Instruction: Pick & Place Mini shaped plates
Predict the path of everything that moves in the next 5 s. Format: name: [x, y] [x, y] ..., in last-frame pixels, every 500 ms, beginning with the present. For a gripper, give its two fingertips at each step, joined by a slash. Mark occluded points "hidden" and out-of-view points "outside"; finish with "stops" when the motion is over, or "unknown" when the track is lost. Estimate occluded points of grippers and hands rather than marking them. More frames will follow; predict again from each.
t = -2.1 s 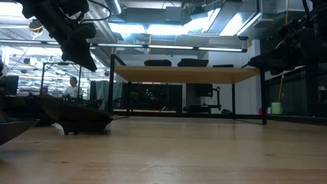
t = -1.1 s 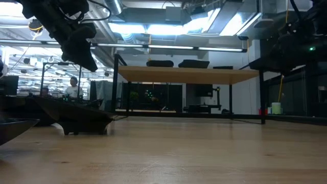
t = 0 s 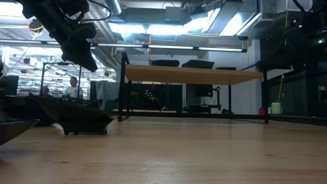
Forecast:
wooden shelf with black frame: [193, 87] [197, 87] stops
black oval mini plate: [166, 63] [172, 64] [177, 64] stops
black square mini plate: [198, 64] [203, 65] [206, 66] stops
robot's left gripper: [95, 71]/[96, 69] [95, 71]/[96, 69] [95, 71]/[96, 69] [95, 71]/[96, 69] [95, 71]/[96, 69] [95, 71]/[96, 69] [91, 79]/[91, 78] [93, 92]/[97, 91] [97, 97]/[104, 95] [94, 103]/[101, 102] [98, 102]/[99, 102]
robot's right gripper: [262, 65]/[264, 67] [266, 64]/[270, 66] [259, 47]/[262, 49] [268, 44]/[263, 48] [262, 44]/[257, 48] [268, 41]/[261, 46] stops

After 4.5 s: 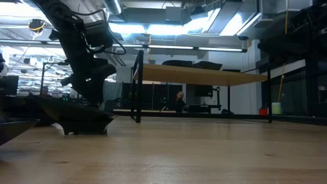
black oval mini plate: [93, 106] [97, 101] [101, 96] [103, 88] [104, 77] [118, 57] [136, 42] [153, 31] [167, 34] [170, 39] [167, 44]
robot's left gripper: [94, 103]/[101, 102] [98, 102]/[99, 102] [101, 97]/[101, 97] [103, 80]/[103, 80] [104, 70]/[104, 70] [116, 51]/[116, 51] [129, 31]/[129, 31] [143, 32]/[143, 32] [158, 34]/[158, 34] [169, 24]/[170, 24] [165, 31]/[165, 31]

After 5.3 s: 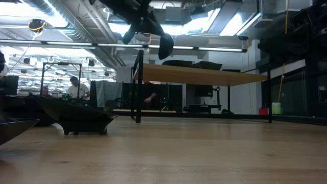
black oval mini plate: [166, 47] [167, 51] [167, 51] [175, 59] [177, 60] [177, 60] [177, 60] [177, 60] [177, 60] [177, 60] [176, 57]
robot's left gripper: [165, 35]/[165, 35] [166, 39]/[166, 39] [166, 39]/[166, 39] [165, 40]/[166, 39] [166, 39]/[168, 36] [160, 47]/[159, 48] [165, 37]/[164, 38] [164, 56]/[162, 58] [168, 55]/[166, 56] [168, 59]/[166, 60] [167, 59]/[167, 59]

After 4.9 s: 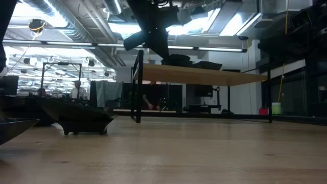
black oval mini plate: [176, 59] [179, 48] [175, 43] [171, 51] [174, 57] [177, 63] stops
robot's left gripper: [167, 59]/[167, 59] [175, 43]/[175, 43] [177, 34]/[177, 34] [173, 44]/[173, 44] [173, 45]/[173, 45] [172, 45]/[173, 45] [153, 47]/[154, 47] [135, 49]/[136, 48] [119, 62]/[119, 62] [104, 74]/[104, 74] [99, 89]/[99, 90]

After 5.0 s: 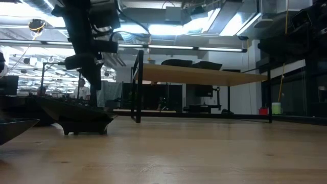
black square mini plate: hidden hidden hidden hidden hidden hidden hidden hidden hidden [111, 66] [134, 55]
robot's left gripper: [99, 89]/[99, 90] [92, 101]/[91, 101] [86, 111]/[85, 112] [94, 100]/[93, 101] [89, 92]/[89, 93] [89, 92]/[88, 95] [89, 104]/[87, 107] [88, 110]/[87, 112] [93, 105]/[93, 105] [109, 75]/[109, 75] [135, 42]/[135, 42]

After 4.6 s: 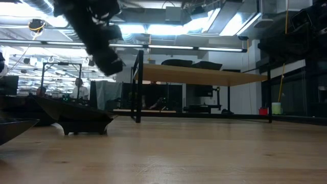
black square mini plate: [111, 66] [140, 52] [169, 38] [196, 28] [201, 39] [200, 49] [200, 58] [201, 59] [203, 63] stops
robot's left gripper: [113, 68]/[113, 68] [142, 36]/[142, 36] [172, 24]/[172, 24] [192, 31]/[192, 31] [194, 41]/[194, 41] [192, 52]/[192, 52] [192, 59]/[192, 60] [192, 59]/[192, 60] [192, 56]/[189, 60] [168, 36]/[166, 38] [126, 45]/[123, 44]

